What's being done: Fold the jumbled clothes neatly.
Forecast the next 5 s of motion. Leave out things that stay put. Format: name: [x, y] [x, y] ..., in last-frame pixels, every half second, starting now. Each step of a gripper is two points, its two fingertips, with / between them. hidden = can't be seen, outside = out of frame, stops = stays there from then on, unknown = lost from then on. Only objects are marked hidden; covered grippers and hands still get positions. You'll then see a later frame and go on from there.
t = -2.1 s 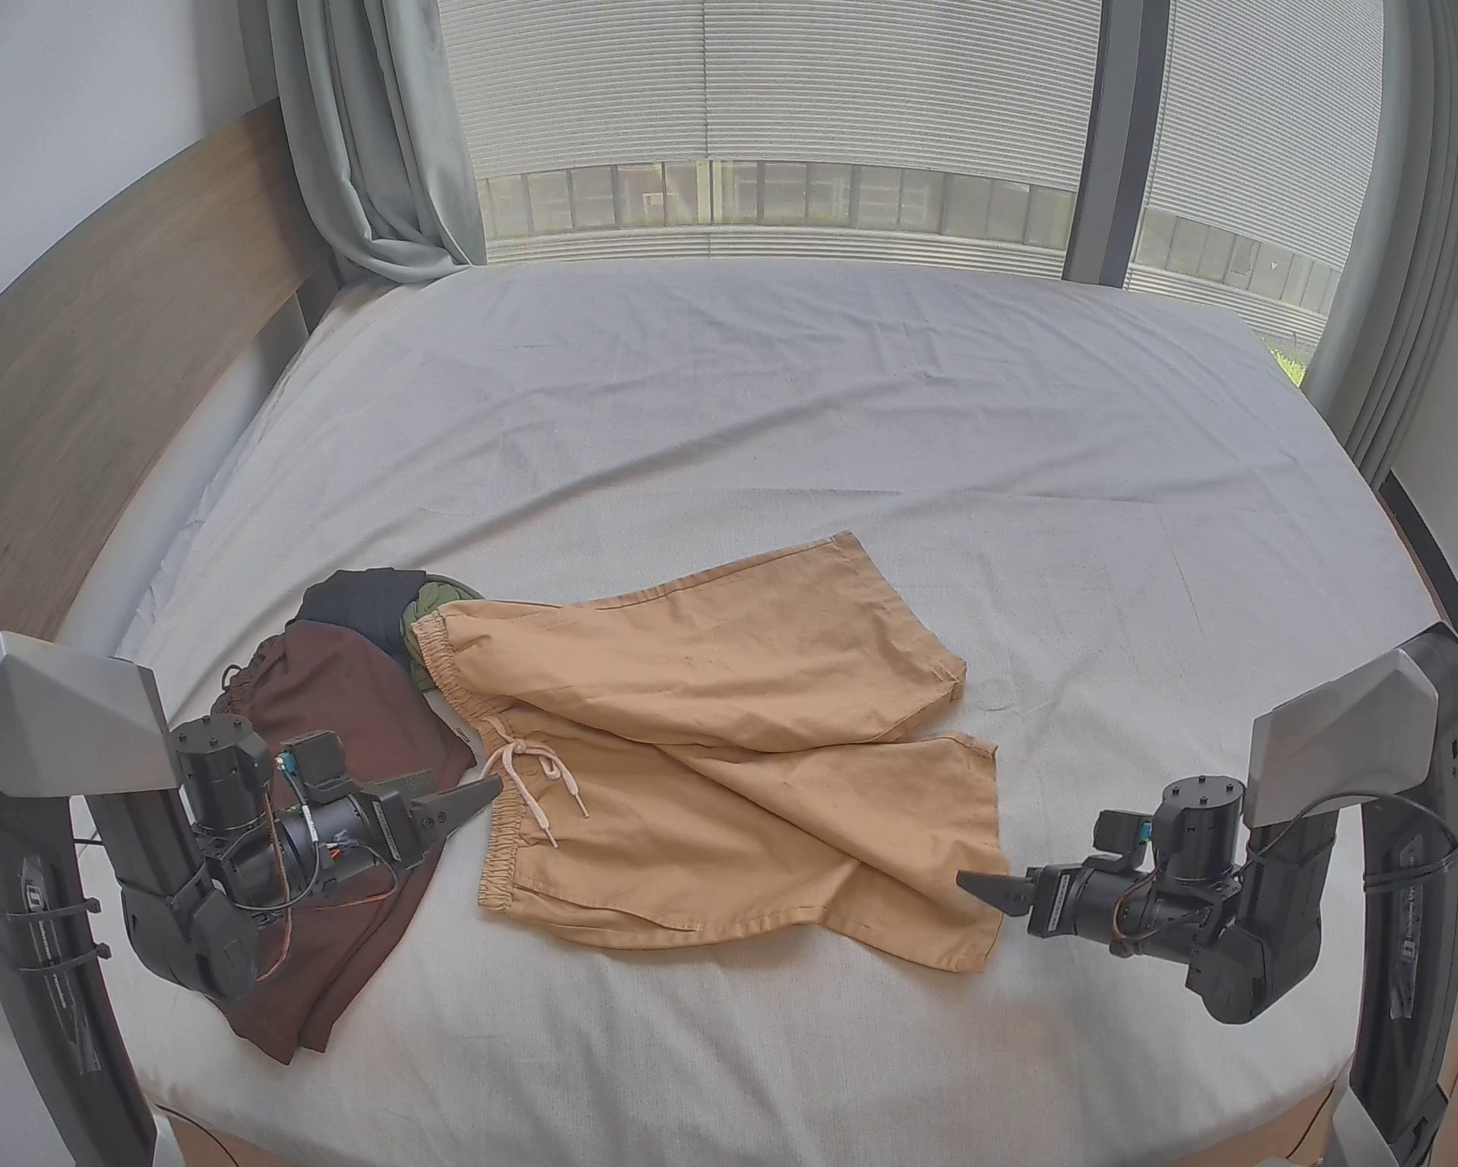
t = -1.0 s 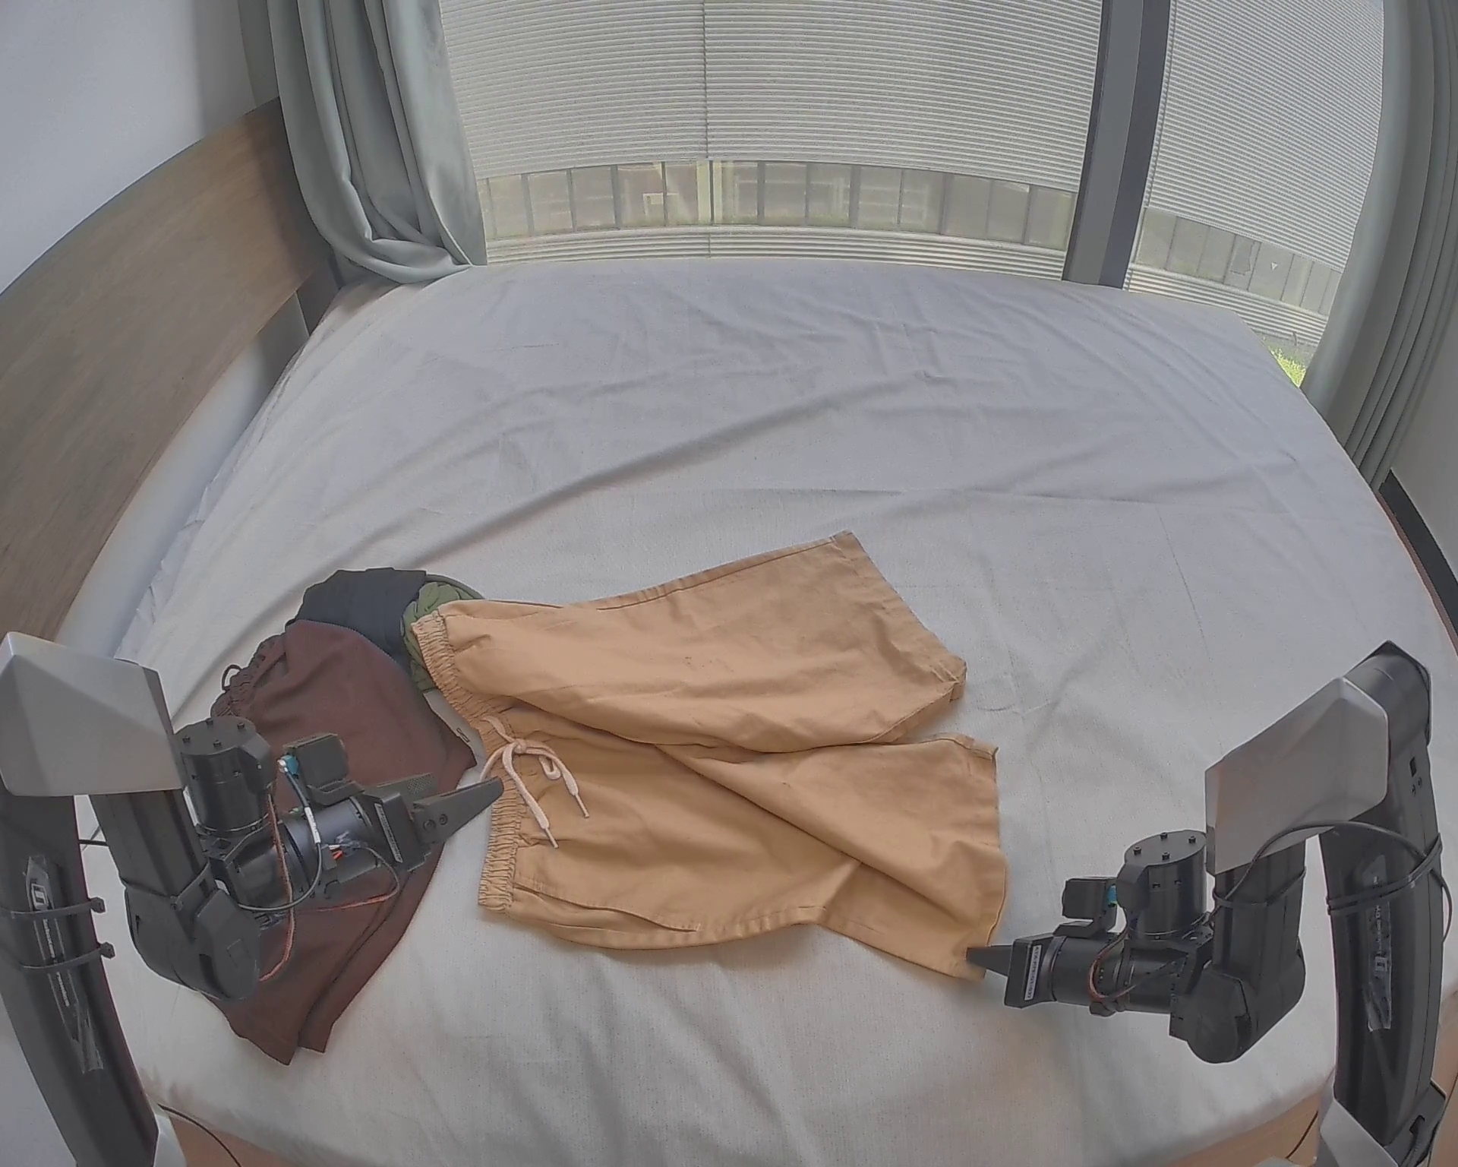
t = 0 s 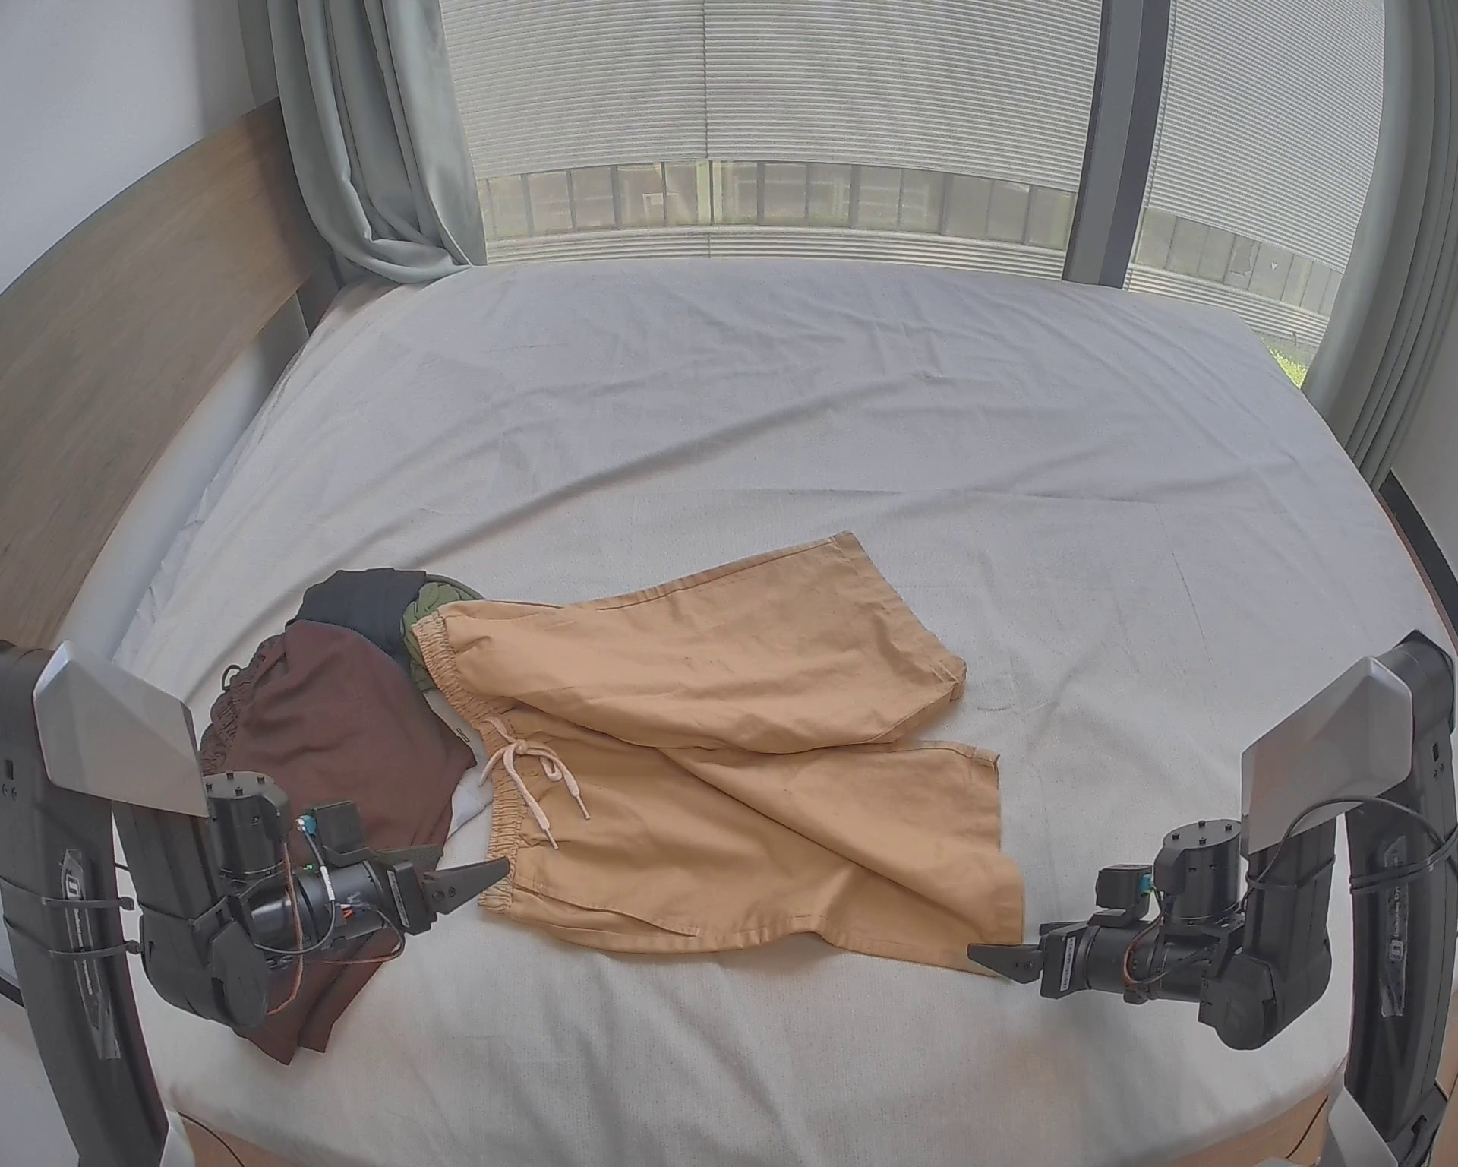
tan drawstring shorts: [731, 759] [731, 759] [731, 759] [731, 759] [731, 759] [731, 759] [731, 771] [729, 791] [729, 806] [728, 807] [723, 787]
robot's left gripper: [438, 850]/[501, 865] [462, 892]/[524, 904] [479, 894]/[541, 902] [499, 896]/[525, 898] [506, 894]/[510, 895] [505, 895]/[510, 895] [506, 896]/[510, 896] [482, 944]/[486, 944] [436, 954]/[441, 955] [427, 942]/[432, 943] [415, 906]/[419, 907]
robot's right gripper: [975, 942]/[1047, 923] [973, 929]/[1045, 910] [971, 927]/[1042, 908] [971, 927]/[1043, 908] [961, 970]/[1030, 945] [960, 974]/[1016, 951] [989, 966]/[993, 964] [1011, 977]/[1015, 975] [1031, 1006]/[1035, 1004] [1032, 993]/[1035, 991] [1034, 881]/[1037, 880]

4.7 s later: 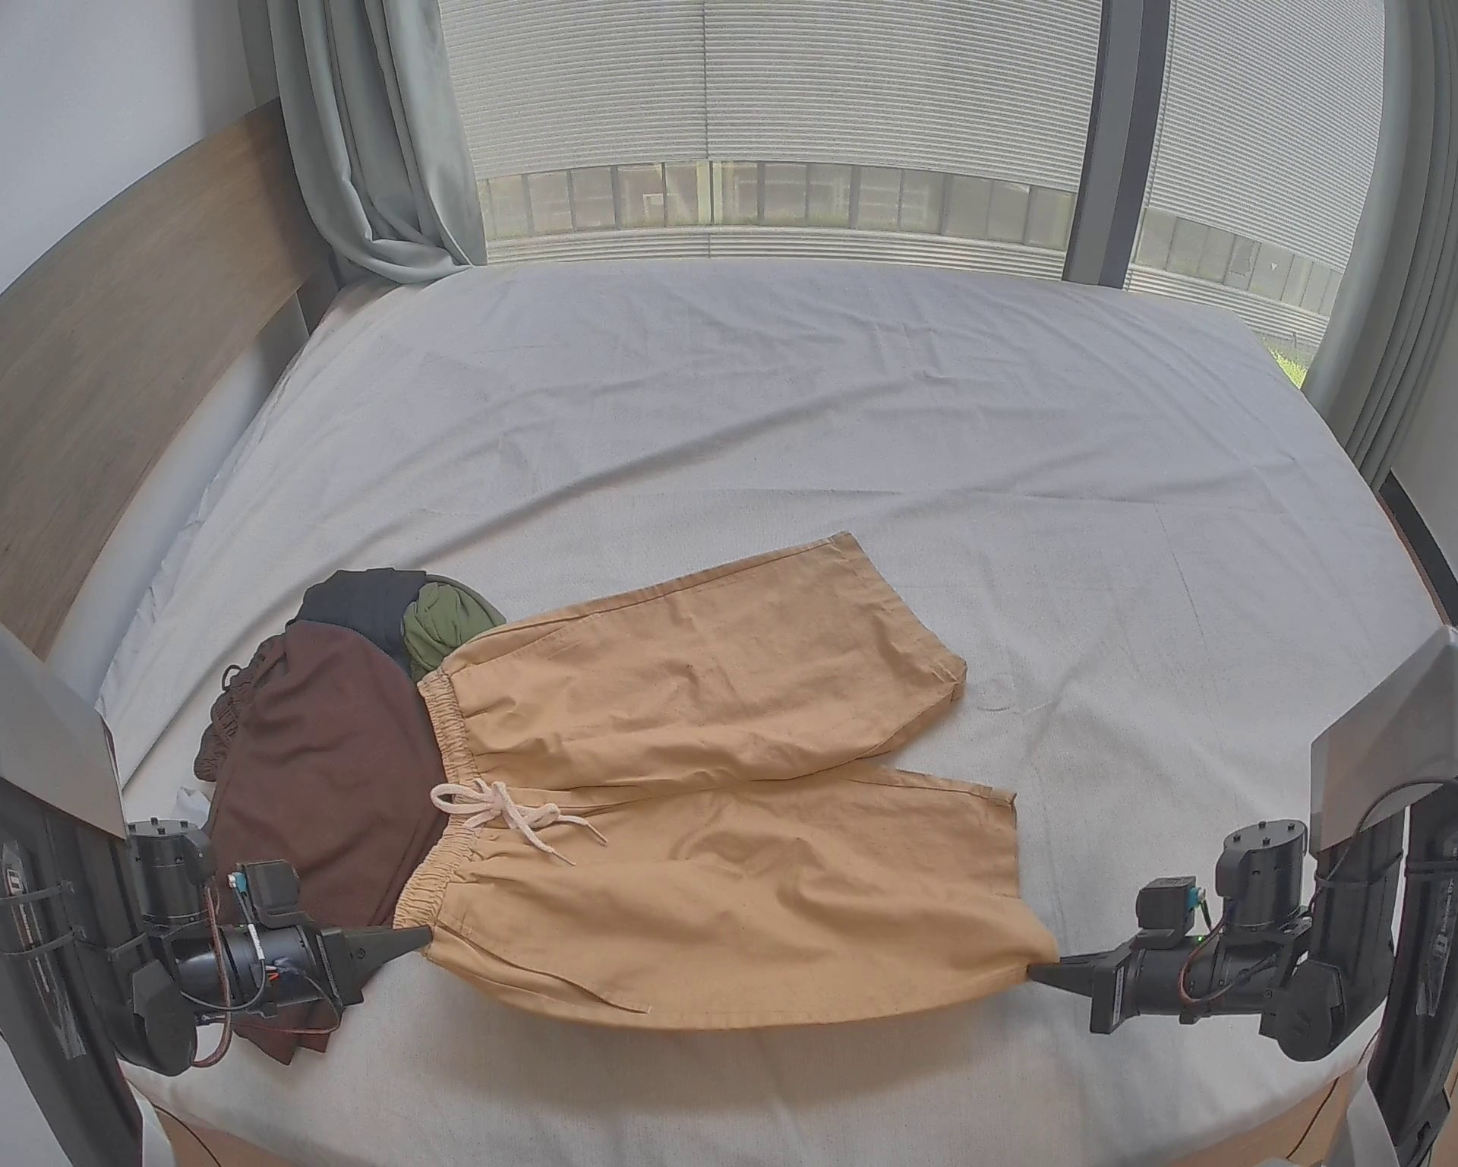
tan drawstring shorts: [727, 805] [720, 775] [717, 756] [717, 738] [725, 716] [730, 700] [726, 694] [718, 690] [711, 686] stops
robot's left gripper: [420, 928]/[424, 929] [415, 881]/[419, 881] [423, 847]/[426, 848] [422, 833]/[426, 832] [420, 802]/[423, 800] [423, 782]/[427, 779] [415, 766]/[418, 763] [410, 745]/[413, 741] [399, 712]/[403, 708] [408, 683]/[411, 678] [412, 692]/[416, 688]
robot's right gripper: [1034, 958]/[1037, 955] [1035, 853]/[1039, 851] [1032, 789]/[1035, 788] [1033, 732]/[1036, 731] [1020, 665]/[1023, 664] [1011, 614]/[1014, 614] [992, 584]/[995, 584] [968, 552]/[972, 553] [943, 536]/[947, 537] [925, 537]/[929, 538] [916, 544]/[919, 545]

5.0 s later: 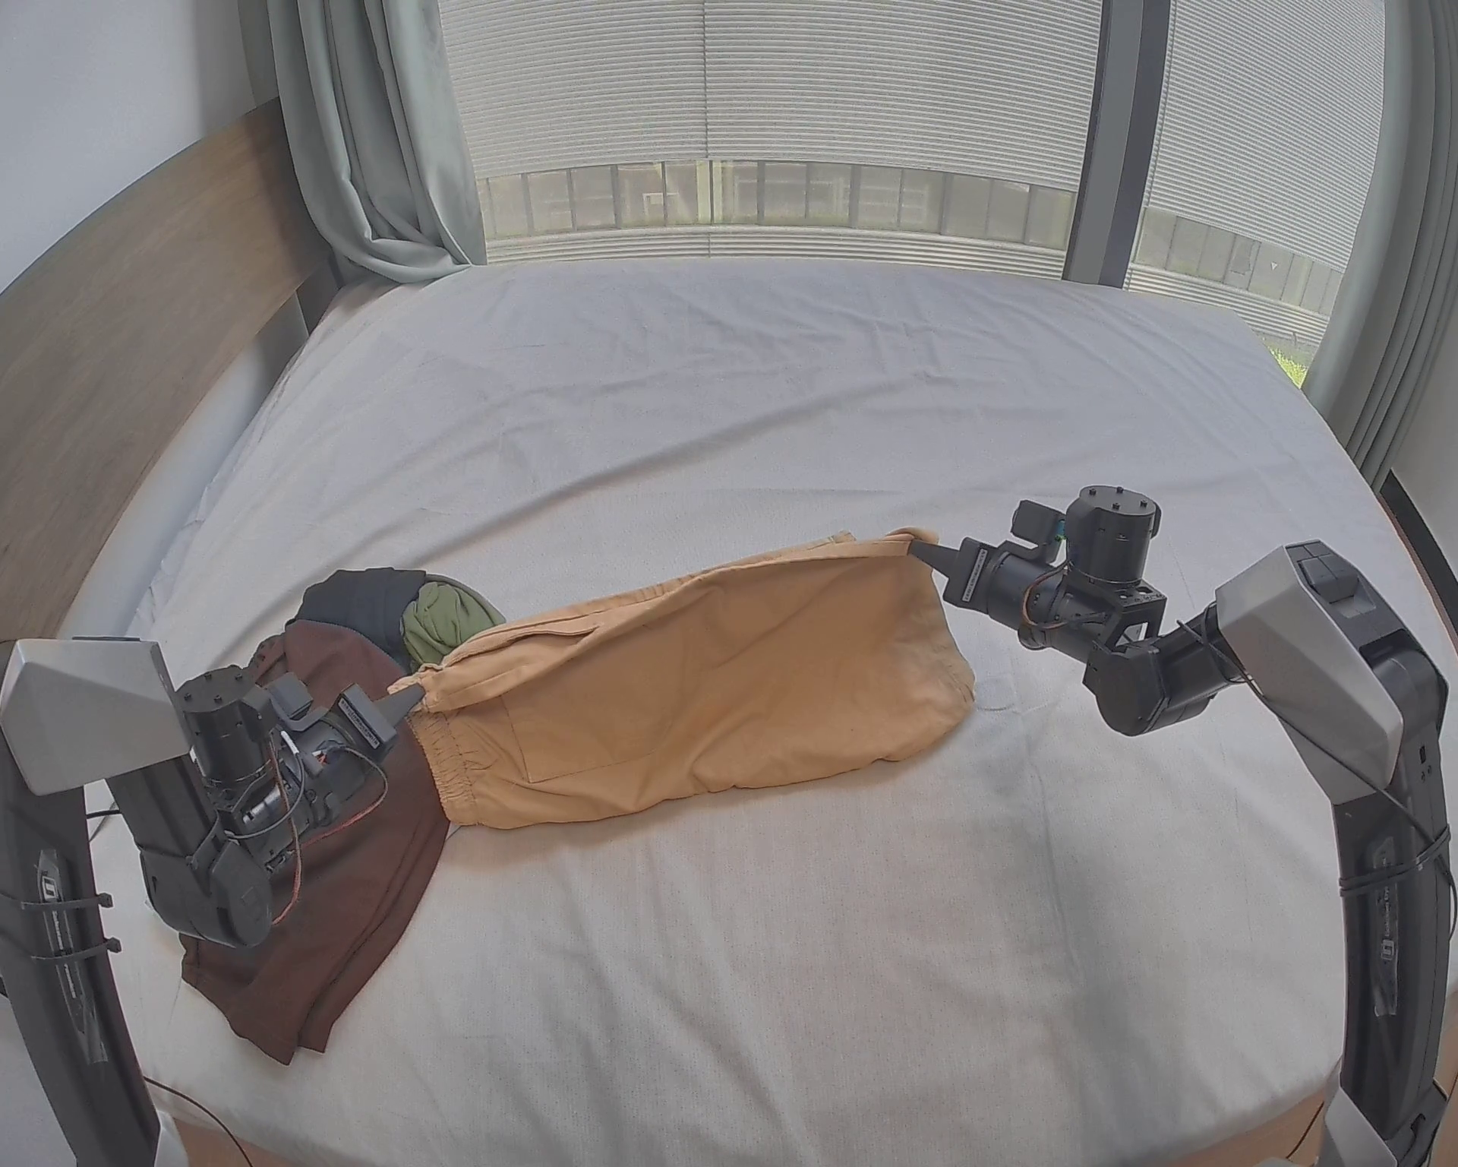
tan drawstring shorts: [704, 686] [697, 686] [695, 688] [695, 688] [695, 688] [695, 688] [695, 688] [695, 688] [699, 693] [707, 702] [722, 719]
robot's left gripper: [412, 692]/[416, 688] [383, 696]/[426, 644] [398, 682]/[453, 640] [416, 710]/[491, 711] [413, 726]/[491, 736] [414, 731]/[491, 740] [411, 732]/[488, 740] [411, 734]/[488, 743] [412, 737]/[489, 745] [415, 745]/[492, 753] [415, 751]/[491, 758]
robot's right gripper: [916, 544]/[919, 545] [893, 512]/[947, 527] [883, 607]/[950, 621] [858, 660]/[923, 672] [849, 736]/[912, 747] [831, 759]/[893, 770] [805, 755]/[870, 766] [783, 719]/[847, 738] [751, 714]/[813, 740] [794, 729]/[798, 731] [828, 772]/[832, 773]

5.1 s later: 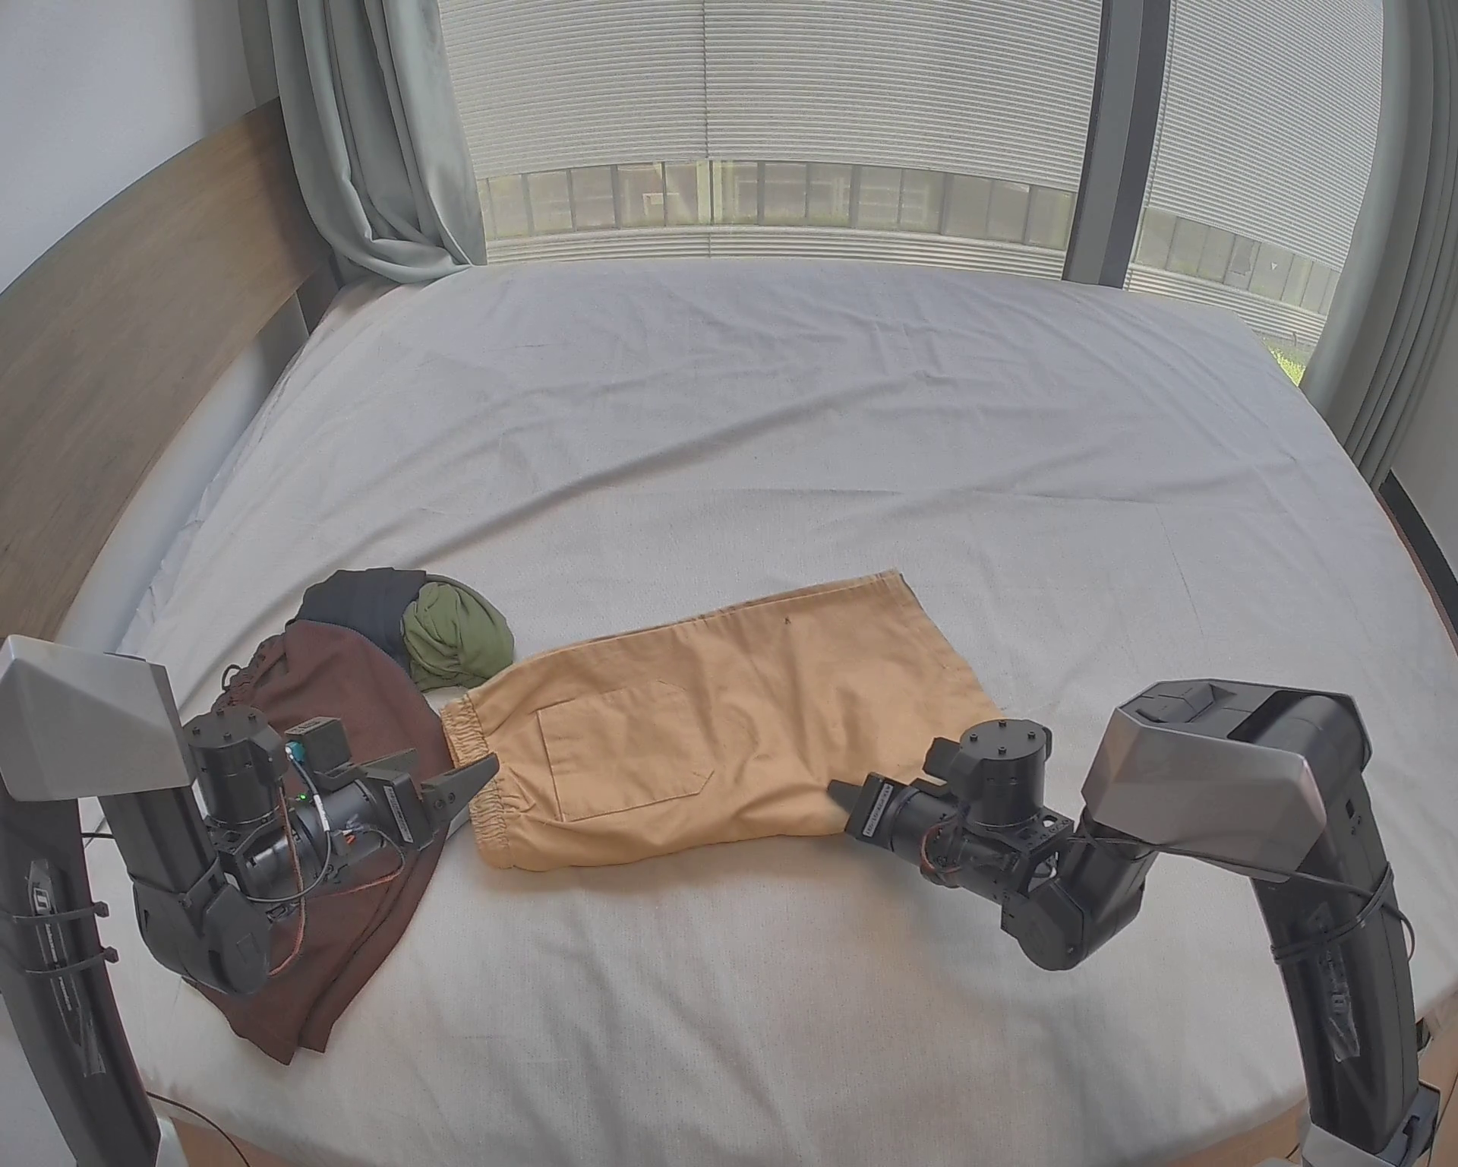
tan drawstring shorts: [731, 729] [791, 793] [825, 830] [825, 830] [825, 830] [825, 830] [825, 830] [825, 830] [818, 829] [776, 827] [714, 828]
robot's left gripper: [415, 751]/[491, 759] [420, 758]/[496, 765] [444, 781]/[518, 793] [464, 788]/[534, 805] [493, 844]/[553, 864] [522, 884]/[580, 894] [573, 881]/[632, 885] [593, 877]/[655, 875] [609, 856]/[618, 855] [572, 824]/[579, 821] [484, 802]/[489, 798]
robot's right gripper: [840, 786]/[844, 787] [914, 860]/[919, 861] [935, 906]/[955, 909] [876, 987]/[952, 973] [865, 874]/[932, 870] [919, 822]/[974, 835] [935, 823]/[988, 840] [929, 836]/[983, 852] [929, 840]/[983, 856] [931, 840]/[985, 856] [921, 849]/[976, 863]

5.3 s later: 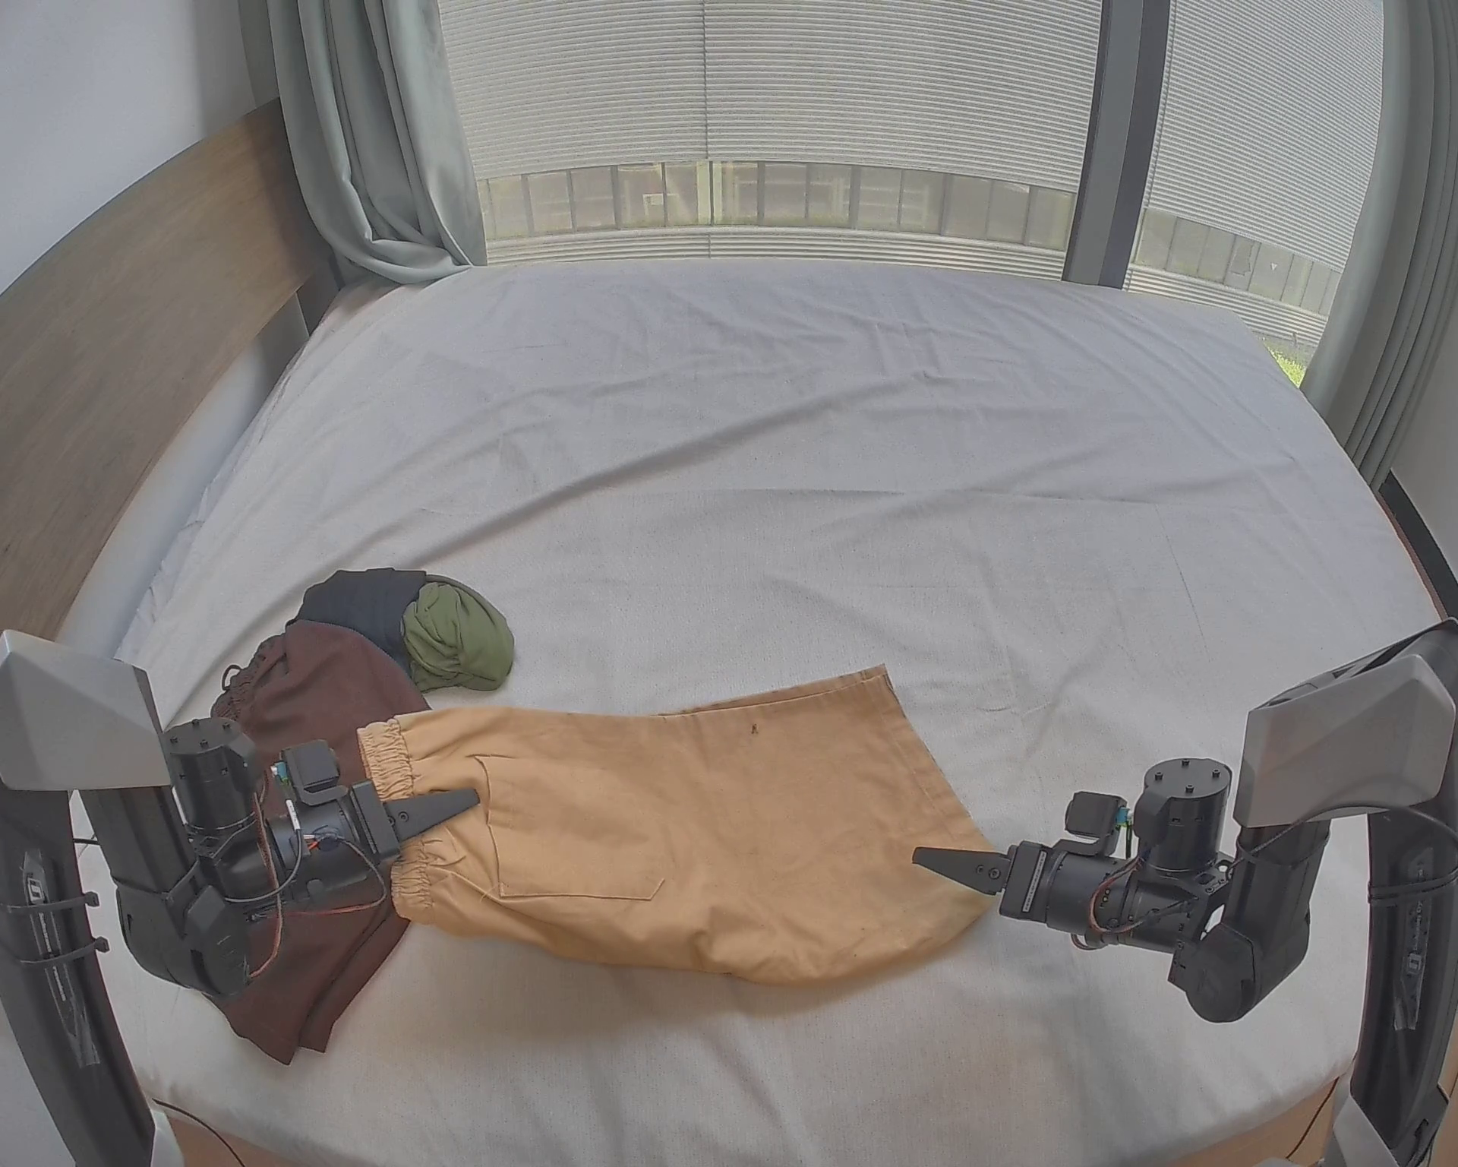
tan drawstring shorts: [684, 830] [704, 832] [724, 834] [749, 831] [777, 827] [808, 821] [829, 820] [838, 823] [838, 829] stops
robot's left gripper: [474, 798]/[478, 794] [532, 784]/[538, 781] [562, 776]/[569, 773] [612, 768]/[619, 766] [691, 765]/[698, 762] [763, 733]/[769, 728] [814, 731]/[821, 727] [843, 745]/[850, 740] [834, 753]/[872, 720] [802, 753]/[845, 722] [729, 736]/[774, 706]
robot's right gripper: [920, 849]/[976, 862] [926, 841]/[983, 852] [935, 827]/[990, 839] [941, 815]/[995, 828] [952, 795]/[1006, 808] [976, 748]/[1031, 768] [980, 738]/[1034, 759] [983, 734]/[1037, 756] [983, 733]/[1037, 754] [979, 743]/[1033, 763] [971, 781]/[1030, 793]

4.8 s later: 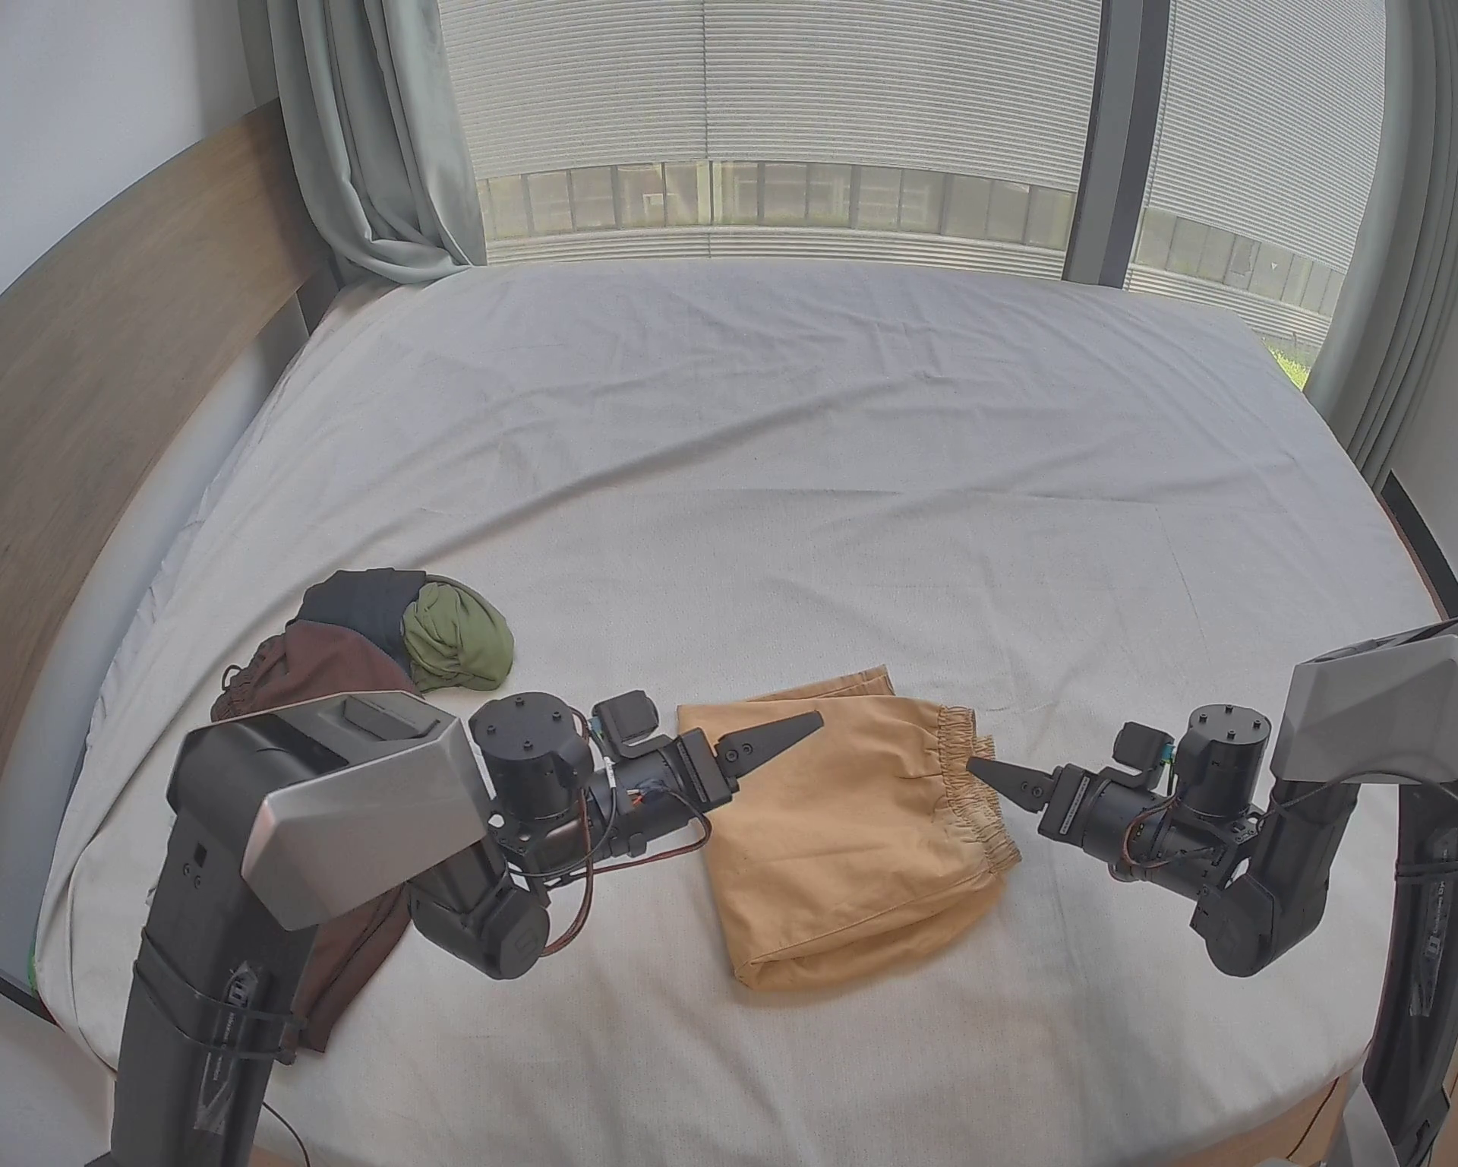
tan drawstring shorts: [843, 834] [843, 834] [843, 834] [843, 834] [843, 834] [843, 834] [841, 832] [838, 807] [838, 750] [838, 693] [838, 659]
robot's left gripper: [762, 743]/[808, 718] [673, 738]/[716, 709] [491, 726]/[495, 709] [438, 700]/[459, 747] [466, 734]/[496, 830] [483, 761]/[512, 856] [487, 765]/[517, 857] [488, 767]/[518, 858] [483, 756]/[520, 871] [487, 750]/[522, 881] [486, 758]/[520, 887]
robot's right gripper: [973, 762]/[1030, 780] [966, 793]/[1027, 803] [966, 796]/[1027, 804] [964, 820]/[1027, 828] [944, 849]/[1006, 861] [895, 852]/[953, 873] [916, 861]/[925, 864] [904, 831]/[910, 833] [908, 738]/[913, 740] [883, 648]/[888, 650] [857, 543]/[863, 547]

